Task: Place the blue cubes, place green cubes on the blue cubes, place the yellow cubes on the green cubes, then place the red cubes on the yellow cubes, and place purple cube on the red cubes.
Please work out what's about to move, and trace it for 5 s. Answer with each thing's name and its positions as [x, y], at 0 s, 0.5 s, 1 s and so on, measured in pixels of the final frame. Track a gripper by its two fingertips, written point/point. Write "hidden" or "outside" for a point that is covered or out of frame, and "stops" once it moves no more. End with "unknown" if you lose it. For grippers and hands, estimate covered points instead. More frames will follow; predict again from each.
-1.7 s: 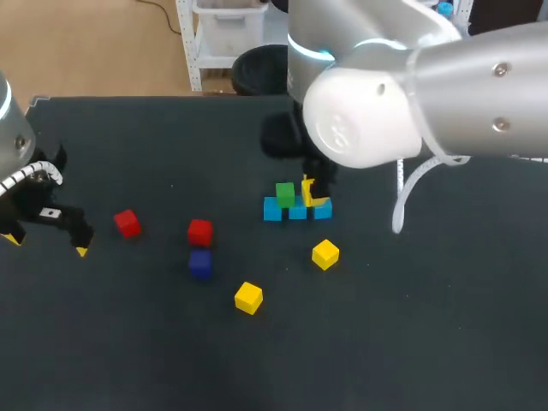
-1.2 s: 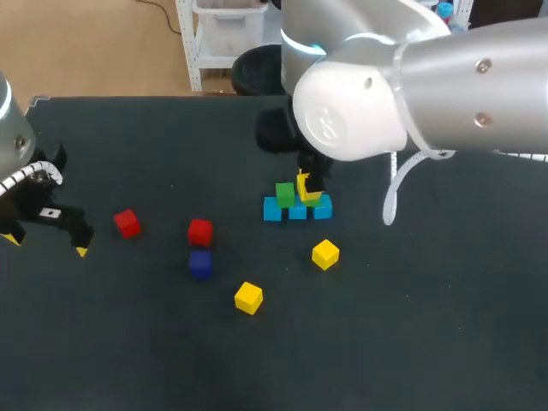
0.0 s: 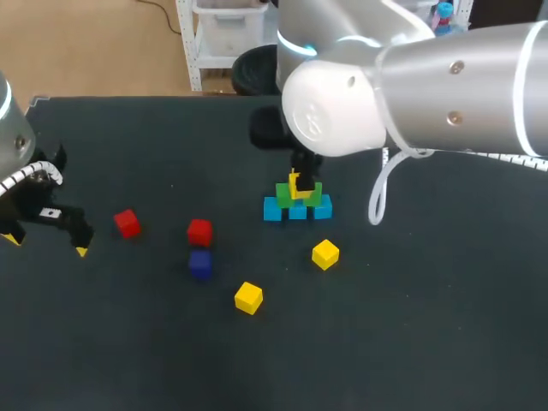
robot's right gripper: [302, 196]/[300, 183] [305, 195]/[303, 182] [303, 194]/[301, 181] [301, 192]/[299, 180] [302, 192]/[300, 180] [301, 192]/[299, 180] [301, 193]/[298, 181] [301, 202]/[294, 168] [333, 178]/[324, 139] [374, 210]/[346, 171] [361, 263]/[322, 227]

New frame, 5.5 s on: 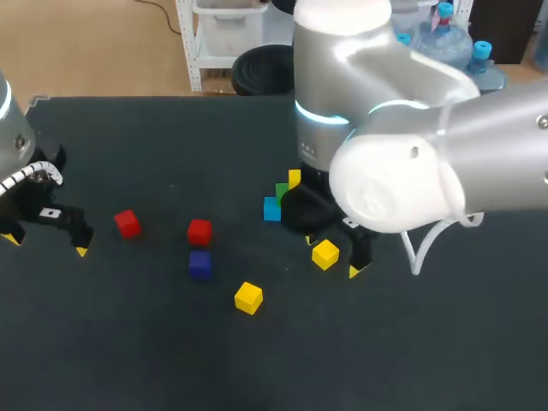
yellow cube: [325, 254] [325, 254] [325, 254] [326, 256] [325, 236] [323, 199] [323, 176] [327, 172] [327, 174] [324, 177] [320, 179]
robot's right gripper: [352, 272]/[314, 241] [351, 271]/[315, 240] [348, 268]/[315, 238] [336, 263]/[319, 247] [332, 256]/[321, 244] [330, 205]/[323, 190] [327, 183]/[320, 169] [336, 178]/[332, 164] [331, 180]/[327, 167] [328, 184]/[325, 171] [323, 185]/[320, 173]

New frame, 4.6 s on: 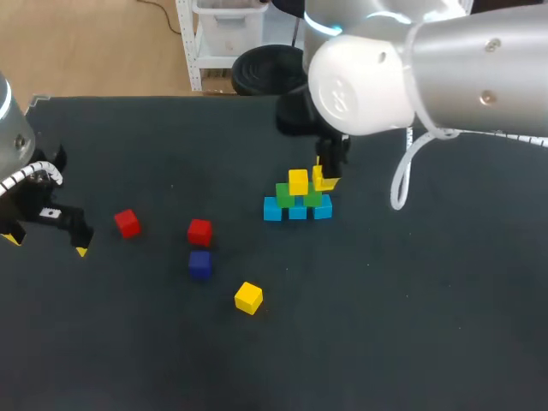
robot's right gripper: [327, 184]/[324, 172] [323, 186]/[319, 174] [322, 188]/[318, 176] [322, 189]/[318, 177] [321, 188]/[317, 177] [320, 189]/[317, 177] [321, 189]/[317, 176] [327, 194]/[317, 160] [363, 178]/[359, 141] [386, 181]/[383, 141] [438, 188]/[441, 149]

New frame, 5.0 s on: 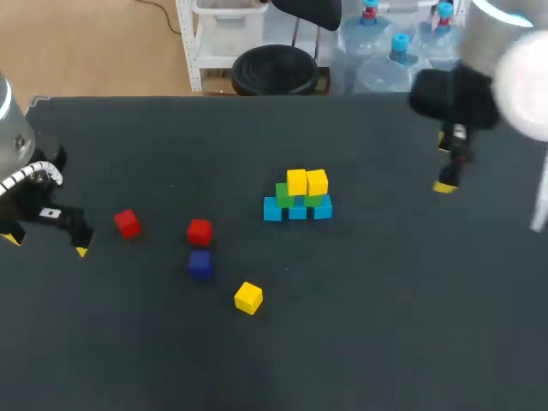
robot's left gripper: [20, 239]/[78, 250] [20, 239]/[78, 250] [20, 239]/[78, 250] [21, 239]/[79, 250] [115, 237]/[160, 270] [149, 232]/[178, 272] [180, 263]/[215, 301] [198, 287]/[238, 320] [223, 285]/[253, 323] [227, 282]/[258, 320] [224, 291]/[262, 325]
robot's right gripper: [438, 188]/[441, 149] [501, 212]/[502, 169] [456, 212]/[450, 170] [451, 203]/[443, 165] stops

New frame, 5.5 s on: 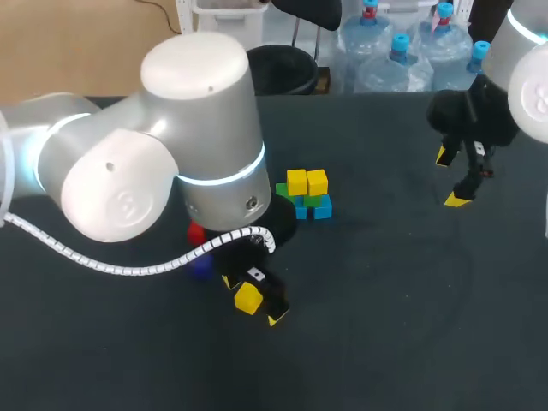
yellow cube: [248, 298] [248, 298] [248, 298] [248, 298] [253, 303] [255, 303] [269, 272] [276, 267] [265, 248] [259, 234] [260, 230]
robot's left gripper: [234, 284]/[272, 317] [235, 289]/[275, 318] [235, 290]/[276, 318] [233, 291]/[274, 318] [242, 298]/[263, 312] [245, 299]/[258, 310] [262, 265]/[271, 278] [270, 259]/[279, 272] [257, 239]/[265, 253] [252, 221]/[259, 236] [256, 220]/[263, 234]

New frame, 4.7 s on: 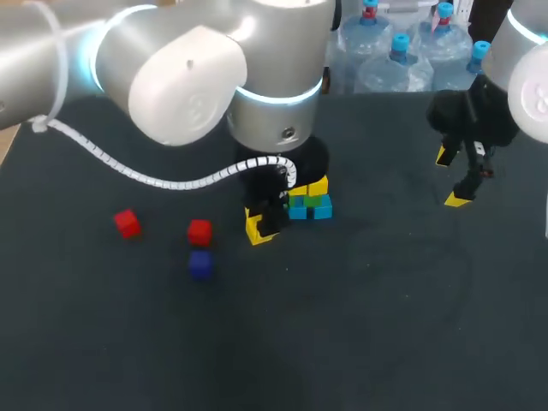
yellow cube: [259, 230] [260, 229] [244, 202] [247, 191] [255, 184] [263, 178] [272, 178] [274, 177] [276, 178] stops
robot's left gripper: [255, 220]/[262, 235] [256, 220]/[263, 234] [244, 199]/[252, 215] [236, 162]/[242, 178] [253, 156]/[258, 171] [260, 170]/[265, 184] [269, 170]/[274, 184] [273, 168]/[277, 182] [274, 169]/[278, 183] stops

